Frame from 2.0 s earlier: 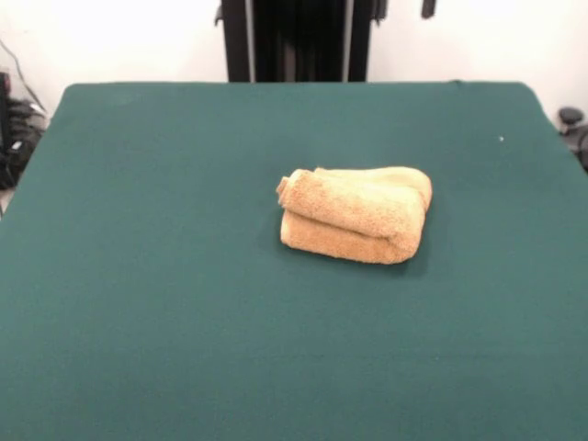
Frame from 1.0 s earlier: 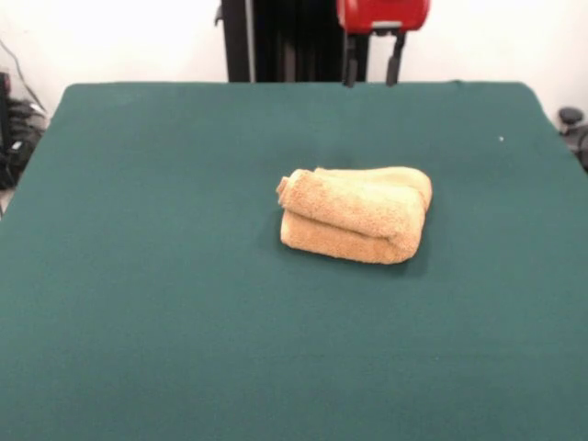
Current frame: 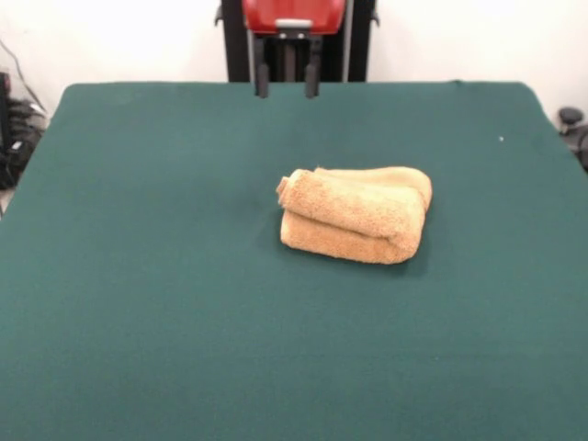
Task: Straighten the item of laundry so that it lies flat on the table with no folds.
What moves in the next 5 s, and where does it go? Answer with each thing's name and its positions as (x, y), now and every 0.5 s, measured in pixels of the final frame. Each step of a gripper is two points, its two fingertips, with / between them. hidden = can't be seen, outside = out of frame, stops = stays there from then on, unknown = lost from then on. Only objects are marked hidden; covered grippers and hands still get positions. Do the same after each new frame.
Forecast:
red gripper with black fingers: (262, 97)/(311, 97) (240, 113)/(293, 112) (258, 141)/(310, 134) (285, 156)/(334, 146) (299, 167)/(346, 156) (312, 171)/(356, 160) (310, 175)/(354, 167) (289, 178)/(336, 171) (267, 179)/(316, 174) (256, 179)/(306, 175) (242, 179)/(292, 175)

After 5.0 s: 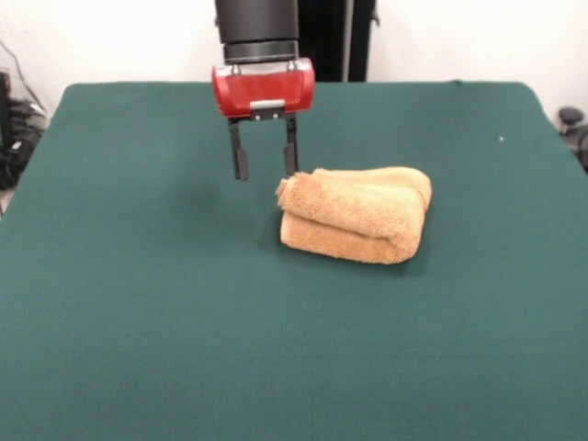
orange towel: (356, 215) (356, 215) (357, 215) (360, 216) (363, 216) (364, 217) (367, 218) (374, 219) stops
red gripper with black fingers: (242, 179)/(292, 175) (238, 180)/(288, 177) (245, 185)/(296, 179) (264, 198)/(311, 186) (274, 205)/(320, 188) (281, 205)/(328, 188) (296, 207)/(342, 186) (316, 210)/(361, 185) (323, 211)/(367, 185) stops

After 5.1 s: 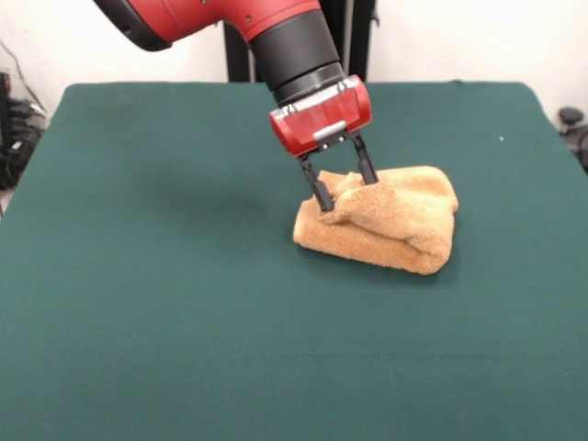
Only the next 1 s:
red gripper with black fingers: (327, 210)/(371, 183) (332, 211)/(375, 184) (352, 203)/(370, 191)

